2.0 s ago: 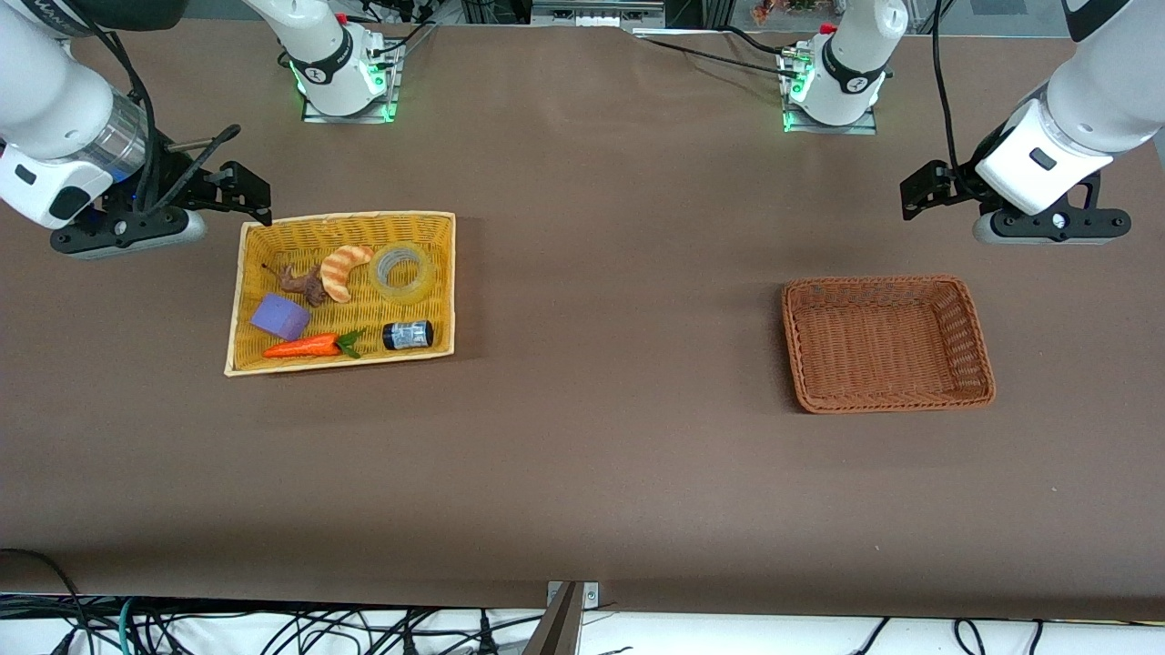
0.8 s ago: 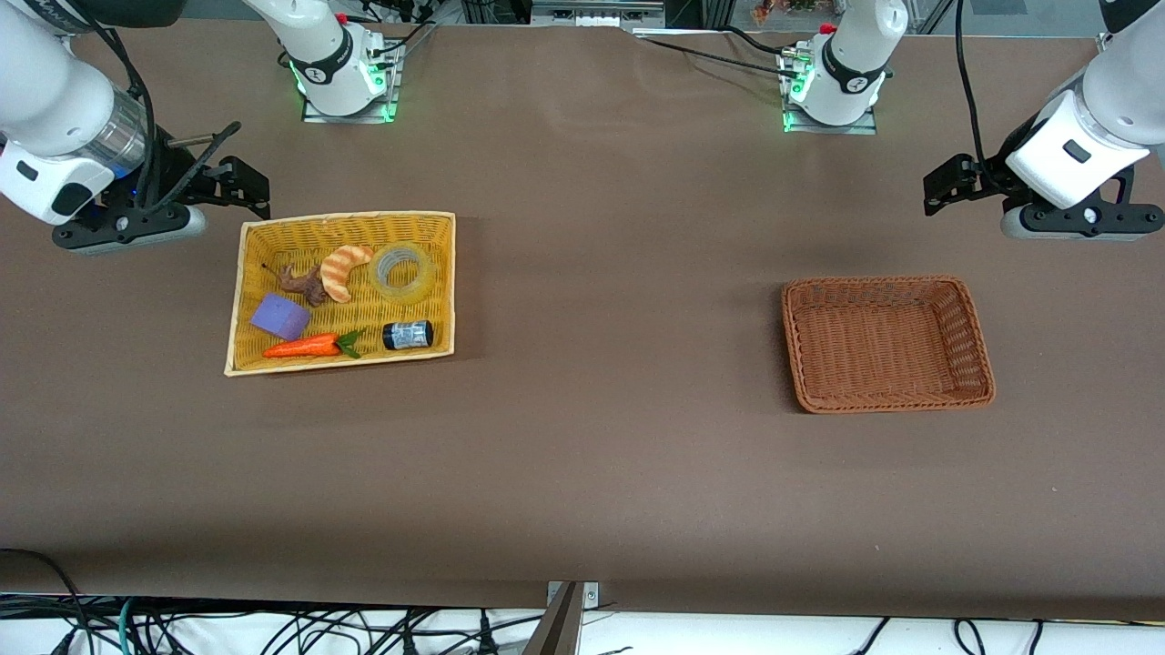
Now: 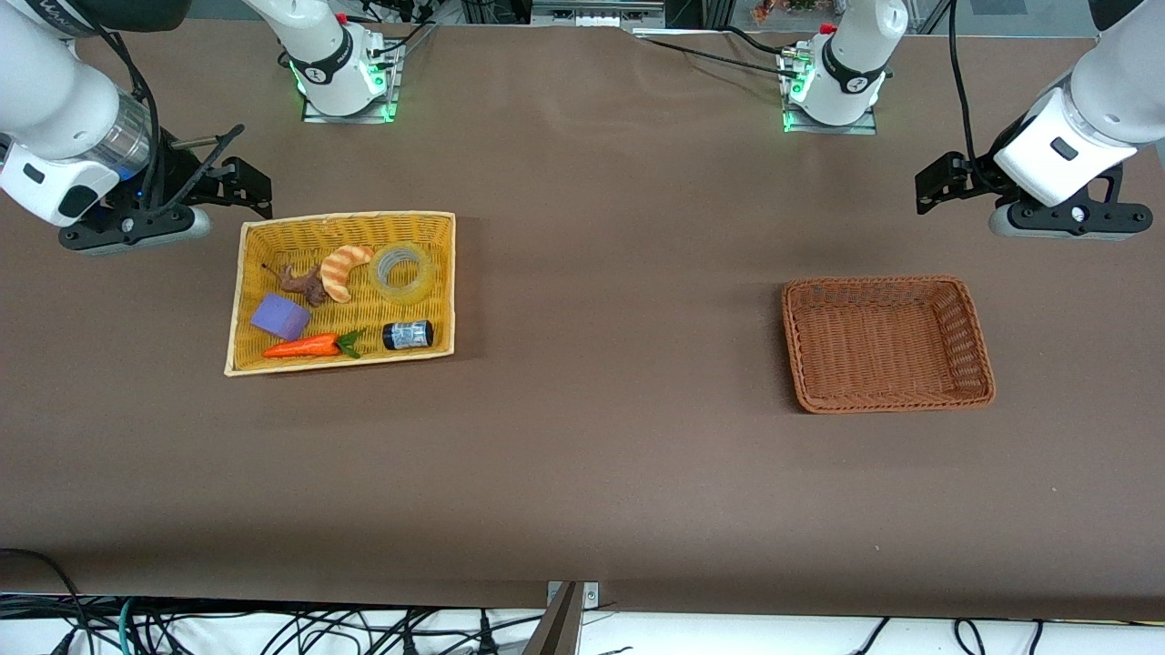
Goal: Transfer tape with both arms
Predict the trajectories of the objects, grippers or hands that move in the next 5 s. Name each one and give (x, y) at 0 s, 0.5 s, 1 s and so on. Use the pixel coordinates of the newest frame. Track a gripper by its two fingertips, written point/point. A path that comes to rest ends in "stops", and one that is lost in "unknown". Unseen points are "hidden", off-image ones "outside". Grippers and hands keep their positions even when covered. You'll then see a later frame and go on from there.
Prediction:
yellow tape roll: (402, 273) (402, 273) (402, 273) (402, 273) (402, 273) (402, 273) (402, 273) (402, 273) (410, 280) (503, 267) (590, 257)
robot's right gripper: (199, 227)/(268, 213) (198, 226)/(267, 213) (212, 230)/(278, 218) (290, 257)/(347, 247) (326, 269)/(376, 260) (345, 273)/(391, 265) (356, 273)/(394, 266) (372, 274)/(383, 272) (368, 285)/(380, 282) (462, 269)/(474, 267) (554, 251)/(566, 251)

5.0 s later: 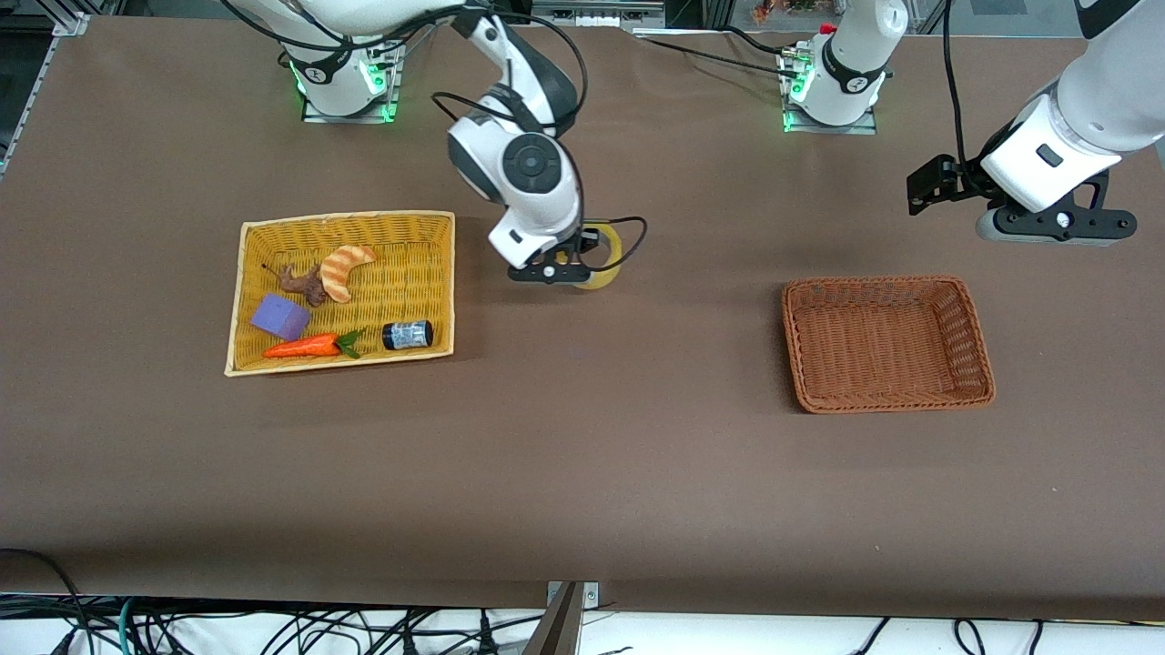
yellow tape roll: (592, 257) (597, 261) (601, 265) (606, 269) (606, 269) (606, 269) (606, 269) (613, 269) (682, 273) hidden hidden
robot's left gripper: (914, 206)/(986, 210) (910, 197)/(982, 201) (861, 195)/(929, 205) (777, 191)/(841, 211) (657, 226)/(705, 253) (617, 252)/(654, 281) (617, 269)/(643, 294) (628, 280)/(635, 287) (694, 275)/(701, 284) (811, 310)/(819, 320) (888, 337)/(894, 348)
robot's right gripper: (556, 251)/(568, 251) (578, 257)/(590, 257) (560, 264)/(602, 267) (412, 280)/(470, 277) (206, 260)/(273, 245) (180, 246)/(249, 232) (171, 244)/(241, 230) stops

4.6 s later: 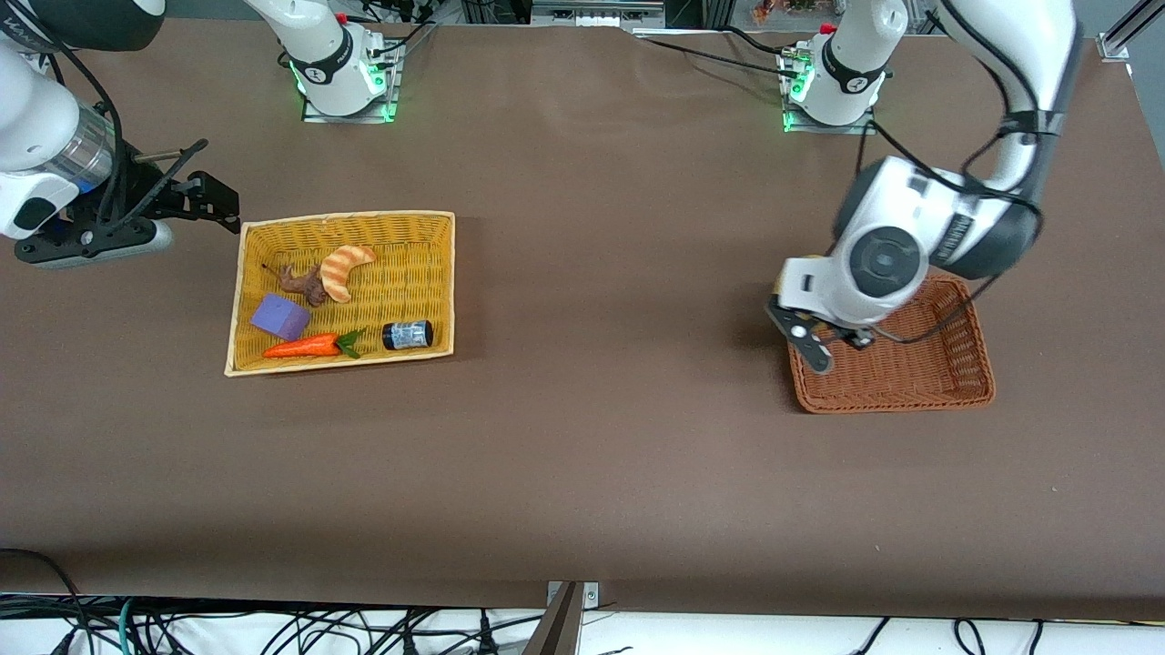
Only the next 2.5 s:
robot's left gripper: (827, 313)/(836, 324) (886, 342)/(892, 353) (880, 345)/(892, 369) (896, 292)/(933, 334) (893, 271)/(956, 296) (950, 266)/(1021, 281)

